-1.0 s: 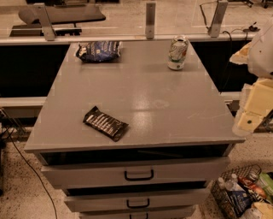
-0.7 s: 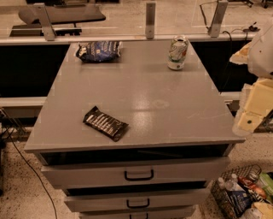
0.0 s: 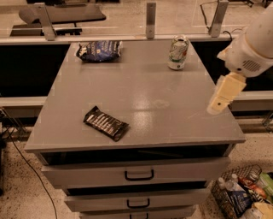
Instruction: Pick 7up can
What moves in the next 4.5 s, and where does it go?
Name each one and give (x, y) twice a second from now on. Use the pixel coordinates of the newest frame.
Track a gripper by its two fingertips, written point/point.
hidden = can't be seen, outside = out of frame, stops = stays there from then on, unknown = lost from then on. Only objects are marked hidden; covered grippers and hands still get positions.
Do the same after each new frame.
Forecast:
7up can: (178, 53) (178, 53) (178, 53) (178, 53) (178, 53) (178, 53) (179, 52) (180, 50) (182, 47) (179, 38)
robot gripper: (211, 111)/(218, 56) (197, 93)/(214, 50) (190, 75)/(213, 41) (187, 73)/(211, 40) (177, 68)/(203, 39) (168, 63)/(190, 41) (166, 58)/(182, 43) (167, 55)/(179, 44) (170, 51)/(182, 42) (167, 42)/(180, 32)

